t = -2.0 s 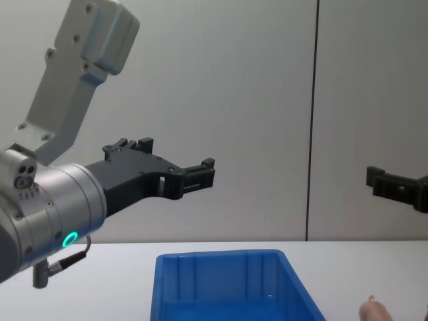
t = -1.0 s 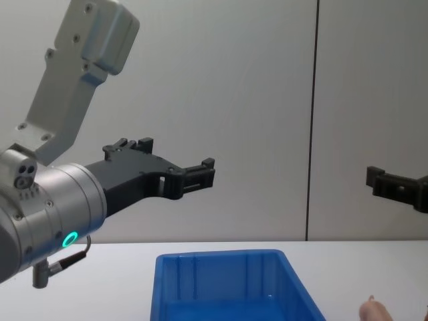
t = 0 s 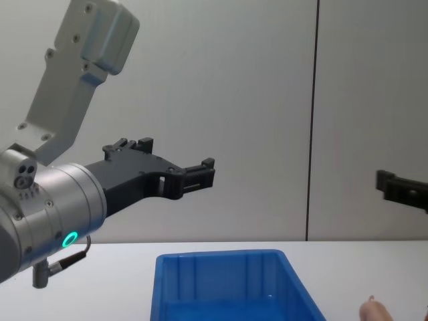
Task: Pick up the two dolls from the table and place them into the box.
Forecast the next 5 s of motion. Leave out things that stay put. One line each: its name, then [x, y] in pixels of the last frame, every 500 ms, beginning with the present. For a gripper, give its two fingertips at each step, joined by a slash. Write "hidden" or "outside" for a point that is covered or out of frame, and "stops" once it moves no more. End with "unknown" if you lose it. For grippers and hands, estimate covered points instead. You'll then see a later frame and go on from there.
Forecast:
brown toy lion: [427, 315] [427, 315] [427, 315] [427, 315] [427, 315] [425, 313] [423, 304] [418, 273] [405, 214] [368, 174] [309, 172]
robot's right gripper: [380, 187]/outside outside outside outside outside outside outside outside [407, 228]/outside [358, 189]/[378, 181] [298, 187]/[315, 181]

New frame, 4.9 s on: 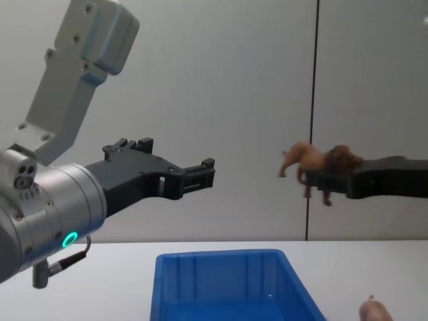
brown toy lion: [321, 167] [262, 193] [247, 220] [251, 304] hidden hidden hidden hidden hidden hidden hidden
robot's right gripper: [309, 184]/[327, 178] [255, 210]/[271, 206] [241, 238]/[258, 234] [240, 251]/[265, 244] [236, 250]/[274, 239] [265, 200]/[304, 195] [322, 188]/[366, 186] [395, 237]/outside outside [422, 310]/outside outside

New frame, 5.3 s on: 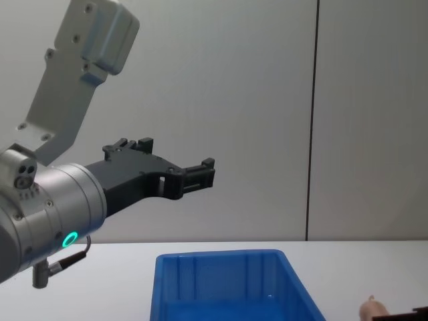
pink toy pig: [376, 313] [375, 313] [373, 313] [369, 313] [370, 302] [354, 257] [318, 232] [283, 244] [268, 306] [265, 318] [266, 317]
blue plastic box: [232, 289] [232, 289] [232, 289] [232, 289] [232, 289] [232, 289] [232, 289] [232, 289] [234, 289] [238, 289] [244, 289]
robot's right gripper: outside outside outside outside [356, 313]/[374, 310] [337, 251]/[355, 248] [296, 209]/[312, 207] [263, 241]/[278, 238] [251, 310]/[274, 302] outside [233, 304]/[273, 286]

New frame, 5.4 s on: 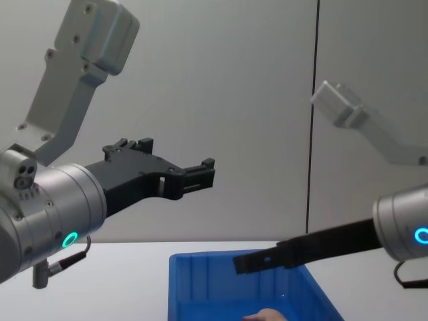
robot's left gripper: [150, 146]/[207, 166] [150, 146]/[207, 166] [150, 146]/[207, 166] [150, 146]/[207, 166] [145, 148]/[202, 167] [91, 179]/[152, 196] [50, 237]/[114, 252] [44, 288]/[107, 303] [46, 312]/outside outside outside
robot's right gripper: [239, 274]/[280, 259] [279, 254]/[322, 247] [334, 226]/[380, 227] [396, 201]/outside [426, 191]/outside outside outside stops

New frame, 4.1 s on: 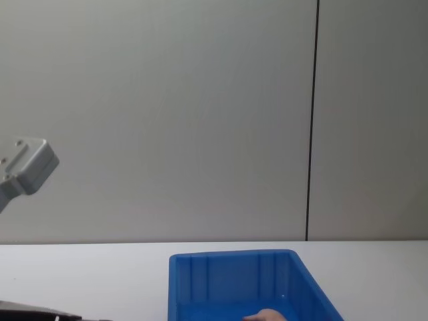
round blue toy: hidden hidden hidden hidden hidden [64, 317] [99, 275] [134, 234] [170, 241] [206, 281] [232, 314]
robot's left gripper: [45, 316]/outside outside outside outside outside outside [70, 259]/[90, 262] [120, 222]/[134, 225] [171, 225]/[180, 229] [217, 266]/[224, 270] [228, 285]/[250, 304]

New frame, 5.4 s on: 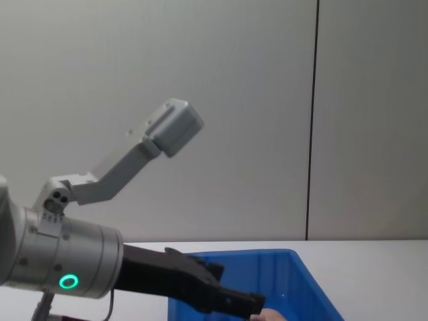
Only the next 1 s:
robot's left gripper: [221, 274]/[258, 303] [191, 231]/[235, 255] [143, 196]/[191, 216]

